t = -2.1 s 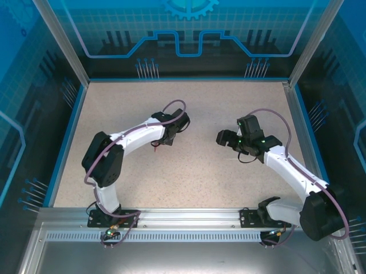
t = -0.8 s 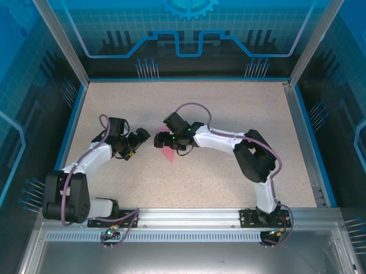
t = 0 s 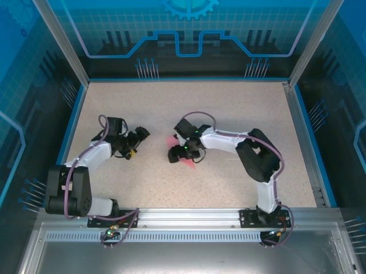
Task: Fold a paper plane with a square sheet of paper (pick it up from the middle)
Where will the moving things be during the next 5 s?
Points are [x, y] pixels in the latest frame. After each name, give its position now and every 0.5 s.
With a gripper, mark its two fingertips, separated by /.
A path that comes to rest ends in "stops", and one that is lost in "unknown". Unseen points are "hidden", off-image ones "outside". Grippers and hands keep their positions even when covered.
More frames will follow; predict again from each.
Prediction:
pink folded paper: [180, 152] [189, 151] [190, 150] stops
robot's left gripper: [136, 150]/[148, 136] [148, 151]/[159, 139] [159, 153]/[170, 142] [169, 157]/[180, 147] [178, 156]/[187, 147] [179, 155]/[186, 149] [183, 153]/[186, 150] [186, 151]/[186, 151] stops
robot's right gripper: [173, 160]/[187, 158] [184, 153]/[197, 154] [187, 152]/[199, 156] [189, 149]/[199, 155] [190, 148]/[199, 155] [191, 149]/[199, 155] [191, 150]/[199, 155] [196, 151]/[206, 148] [191, 161]/[198, 153] [190, 159]/[193, 154] [189, 156]/[191, 154]

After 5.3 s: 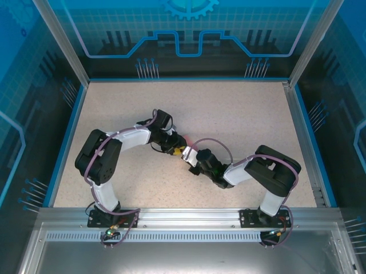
robot's left gripper: [182, 151]/[186, 148] [172, 142]/[180, 135] [174, 144]/[182, 138] [180, 149]/[187, 143] [184, 151]/[191, 145] [188, 148]/[193, 144] [190, 148]/[195, 144] [190, 149]/[194, 146] stops
robot's right gripper: [188, 157]/[188, 156] [193, 152]/[194, 152] [195, 151]/[196, 151] [195, 152]/[196, 152] [195, 153]/[196, 153] [195, 152]/[195, 152] [195, 152]/[195, 152] [195, 152]/[195, 152] [194, 151]/[195, 152] [196, 154]/[198, 155] [199, 159]/[200, 159]

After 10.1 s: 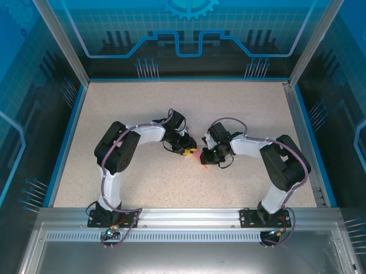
robot's left gripper: [191, 153]/[195, 151] [191, 153]/[195, 151] [191, 153]/[195, 151] [191, 153]/[195, 151] [191, 153]/[195, 151] [191, 153]/[195, 151] [191, 153]/[195, 151] [191, 153]/[195, 151] [191, 153]/[195, 151] [190, 150]/[194, 149] [185, 141]/[189, 139]
robot's right gripper: [202, 163]/[203, 163] [201, 165]/[202, 165] [203, 167]/[204, 167] [204, 168]/[206, 168] [198, 161]/[199, 161] [202, 165]/[203, 165] [208, 172]/[209, 172] [197, 157]/[197, 157] [198, 161]/[199, 161] stops

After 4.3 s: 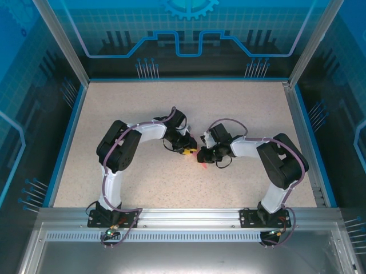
robot's left gripper: [191, 152]/[195, 150] [186, 144]/[190, 142] [182, 137]/[186, 136] [180, 129]/[184, 127] [193, 148]/[196, 147] [191, 148]/[195, 147] [182, 140]/[185, 138] [169, 131]/[173, 129] [171, 131]/[180, 127] [186, 147]/[199, 145] [186, 151]/[196, 150]
robot's right gripper: [198, 161]/[199, 161] [198, 161]/[198, 161] [198, 161]/[198, 161] [198, 161]/[198, 161] [198, 161]/[198, 161] [198, 161]/[199, 162] [198, 162]/[199, 162] [198, 161]/[199, 161] [206, 143]/[217, 144] [224, 150]/[240, 153] [226, 150]/[243, 154]

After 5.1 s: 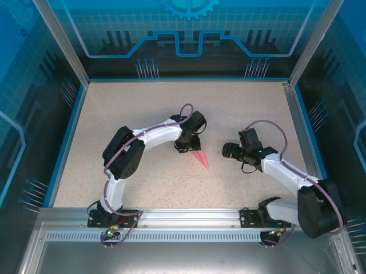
pink folded paper: [194, 150] [193, 150] [208, 141] [212, 140] [209, 144] [205, 148] [204, 148] stops
robot's left gripper: [187, 151]/[195, 150] [189, 151]/[189, 151] [201, 137]/[201, 137] [206, 146]/[206, 146] [201, 148]/[201, 148] [199, 149]/[199, 149] [198, 150]/[198, 150] [198, 150]/[198, 150] [198, 150]/[198, 150] [192, 148]/[197, 146] [173, 144]/[183, 140]
robot's right gripper: [226, 150]/[243, 154] [226, 152]/[243, 155] [226, 146]/[242, 150] [220, 149]/[230, 152] [208, 149]/[215, 150] [204, 148]/[212, 149] [204, 149]/[214, 151] [200, 151]/[209, 153] [201, 156]/[208, 157] stops

